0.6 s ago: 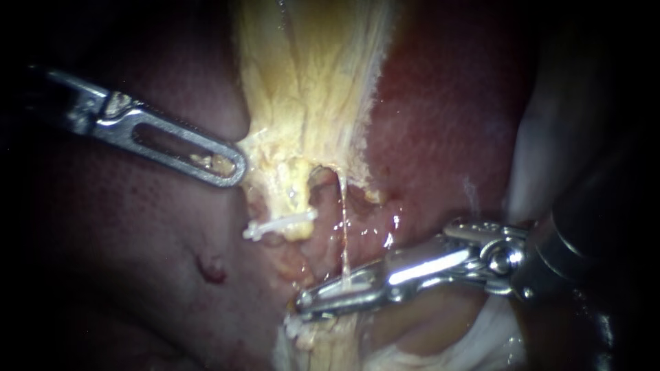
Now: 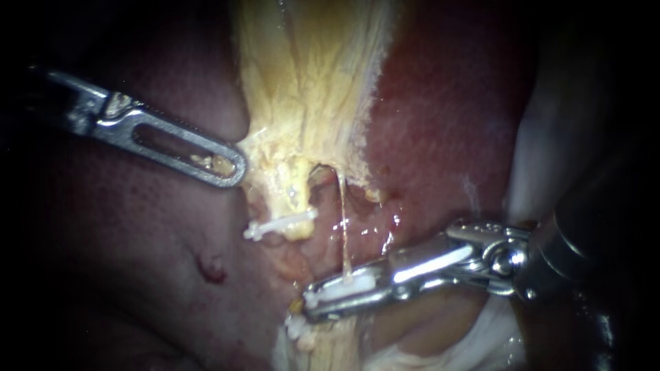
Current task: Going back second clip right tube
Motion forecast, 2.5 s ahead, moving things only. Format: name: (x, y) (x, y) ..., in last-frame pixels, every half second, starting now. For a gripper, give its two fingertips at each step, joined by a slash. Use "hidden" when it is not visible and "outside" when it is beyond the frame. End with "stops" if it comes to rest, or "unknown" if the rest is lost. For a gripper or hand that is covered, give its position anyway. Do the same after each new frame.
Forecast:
white surgical clip: (339, 289) (336, 266) (336, 265) (336, 265) (341, 264) (342, 264)
white surgical clip: (343, 299) (340, 276) (341, 276) (342, 276) stops
white surgical clip: (280, 225) (283, 226) (281, 225) (286, 226) (311, 230) (322, 230)
yellow gallbladder with duct stump: (306, 95) (307, 95) (306, 95) (307, 95) (318, 94) (325, 93)
left gripper: (243, 169)/(240, 175) (246, 171)/(243, 177) (245, 172)/(242, 178) (250, 176)/(246, 183) (281, 188)/(278, 194) (301, 184)/(298, 191)
right gripper: (303, 292)/(308, 313) (308, 259)/(319, 303) (360, 216)/(368, 271) (406, 181)/(411, 244) (417, 176)/(423, 241) (418, 178)/(424, 243)

